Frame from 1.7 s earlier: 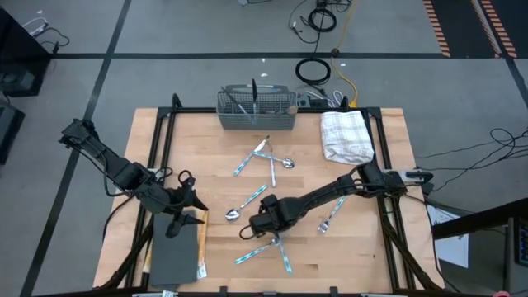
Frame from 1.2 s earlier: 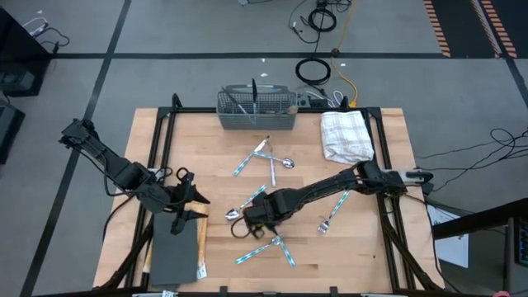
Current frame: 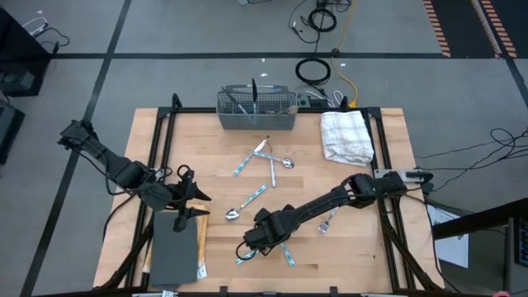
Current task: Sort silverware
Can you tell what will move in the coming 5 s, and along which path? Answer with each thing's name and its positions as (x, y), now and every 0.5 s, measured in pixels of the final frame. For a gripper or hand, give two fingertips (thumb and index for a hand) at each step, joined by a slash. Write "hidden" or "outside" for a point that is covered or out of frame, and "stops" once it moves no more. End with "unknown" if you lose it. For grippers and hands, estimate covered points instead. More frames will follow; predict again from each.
blue-handled table knife: (282, 245) (282, 245) (281, 244) (279, 239) (267, 202) (248, 143) (233, 90) (233, 89) (235, 99) stops
robot's left gripper: (211, 200)/(210, 213) (211, 200)/(210, 213) (211, 200)/(210, 213) (212, 199)/(210, 212) (212, 198)/(211, 211) (213, 192)/(213, 205) (212, 173)/(216, 185) (209, 159)/(216, 170) (210, 157)/(216, 168) (211, 160)/(217, 171) (213, 164)/(218, 176)
robot's right gripper: (271, 236)/(279, 226) (275, 238)/(280, 232) (276, 235)/(276, 235) (272, 231)/(273, 231) (263, 210)/(263, 210) (250, 139)/(250, 139) (234, 82)/(234, 82) (232, 84)/(232, 84) (233, 93)/(233, 93) (234, 100)/(238, 95) (275, 140)/(275, 132)

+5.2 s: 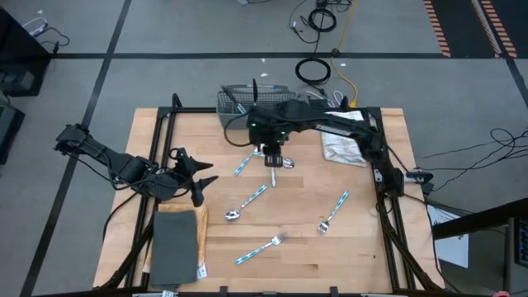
blue-handled spoon: (275, 159) (275, 159) (275, 159) (275, 159) (275, 159) (274, 158) (281, 141) (289, 123) (330, 66) (294, 88) hidden
robot's left gripper: (214, 165)/(218, 177) (213, 167)/(218, 178) (213, 166)/(217, 178) (213, 162)/(218, 174) (213, 161)/(218, 172) (213, 161)/(218, 172) (213, 161)/(218, 172) (212, 161)/(218, 172) (211, 157)/(217, 168) stops
robot's right gripper: (266, 151)/(266, 144) (269, 156)/(269, 150) (278, 164)/(278, 158) (277, 153)/(277, 147) (279, 158)/(279, 151) (278, 165)/(279, 159) (280, 162)/(280, 162) (291, 128)/(291, 128) (337, 61)/(337, 61) (313, 75)/(313, 75) (305, 82)/(304, 82)

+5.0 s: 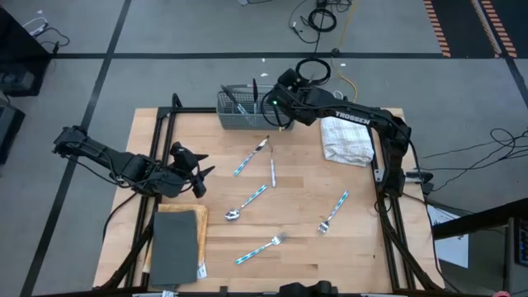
blue-handled fork: (333, 212) (333, 212) (333, 212) (333, 212) (333, 212) (333, 212) (333, 212) (333, 212) (329, 211) (324, 209) (304, 180)
robot's left gripper: (209, 156)/(215, 166) (208, 155)/(214, 166) (207, 155)/(213, 166) (207, 156)/(213, 166) (207, 156)/(213, 167) (211, 163)/(216, 174) (215, 169)/(220, 180) stops
robot's right gripper: (305, 82)/(304, 82) (308, 83)/(308, 83) (305, 87)/(305, 87) (304, 90)/(300, 86) (304, 86)/(300, 78) (284, 129)/(286, 119) (308, 196)/(311, 187) (326, 212)/(334, 211) (323, 213)/(331, 215) (324, 210)/(327, 210) (310, 199)/(310, 199)

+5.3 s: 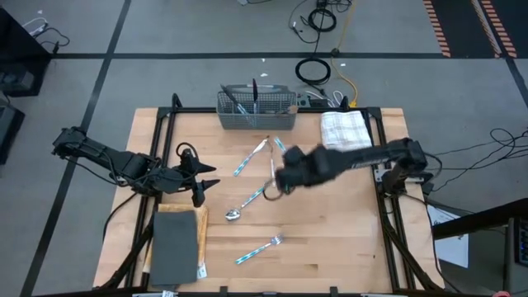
blue-handled fork: (290, 159) (296, 93) (287, 82) (275, 95) (272, 100) (272, 104) (272, 106) hidden (273, 109) stops
robot's left gripper: (216, 169)/(220, 180) (215, 164)/(220, 175) (214, 159)/(219, 169) (214, 159)/(219, 170) (214, 160)/(219, 170) (214, 160)/(219, 170) (215, 162)/(220, 173) (223, 156)/(229, 162) (232, 162)/(239, 168) (245, 151)/(251, 158) (244, 153)/(250, 161)
robot's right gripper: (297, 168)/(297, 168) (311, 89)/(311, 89) (297, 74)/(297, 74) (284, 89)/(284, 89) (285, 92)/(285, 92) (287, 91)/(284, 89) (285, 85)/(281, 79) (303, 71)/(305, 63) (328, 76)/(337, 68) (326, 85)/(335, 77) (324, 93)/(333, 85)

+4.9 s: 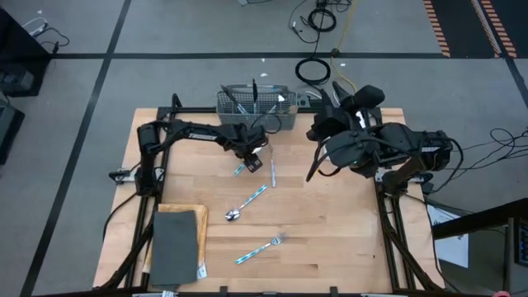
blue-handled table knife: (251, 157) (251, 159) (254, 148) (258, 130) (245, 82) (241, 86) (247, 96) (253, 102) (257, 103) stops
robot's left gripper: (245, 152)/(251, 159) (247, 163)/(247, 164) (245, 164)/(245, 164) (254, 134)/(254, 135) (244, 80)/(244, 81) (241, 87)/(242, 88) (244, 94)/(246, 95) (242, 93)/(246, 96) (239, 128)/(239, 133) (228, 169)/(230, 174) (231, 192)/(232, 197)
robot's right gripper: (325, 91)/(334, 83) (323, 99)/(332, 91) (323, 102)/(332, 94) (323, 102)/(332, 95) (321, 106)/(331, 98) (320, 105)/(329, 97) (320, 104)/(329, 97) (317, 107)/(326, 99) (301, 132)/(307, 123) (297, 147)/(303, 137) (283, 167)/(288, 158)

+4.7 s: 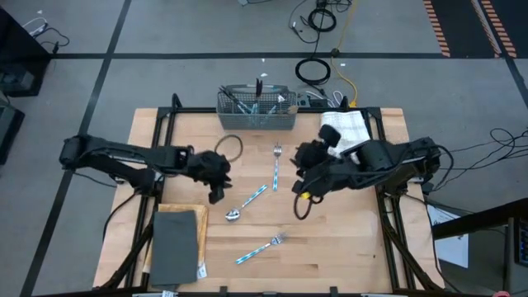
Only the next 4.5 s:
blue-handled spoon: (245, 204) (245, 204) (245, 204) (246, 204) (246, 196) (247, 159) (256, 98) (266, 68) (273, 71) (272, 72)
gloved hand on the left: outside outside outside outside outside outside outside (233, 293)/(227, 279) (243, 286)/(235, 271) (254, 273)/(247, 255)
robot's left gripper: (230, 180)/(231, 186) (236, 196)/(237, 201) (241, 199)/(243, 204) (243, 205)/(245, 211) (239, 207)/(239, 207) (239, 166)/(239, 166) (245, 85)/(245, 85) (267, 65)/(267, 65) (273, 64)/(273, 64) (273, 70)/(273, 70)
robot's right gripper: (292, 158)/(297, 149) (280, 174)/(284, 165) (279, 175)/(283, 166) (279, 175)/(284, 166) (281, 175)/(285, 166) (293, 163)/(297, 154) (309, 151)/(314, 142) (309, 152)/(314, 143) (309, 150)/(314, 141) (309, 147)/(315, 138)

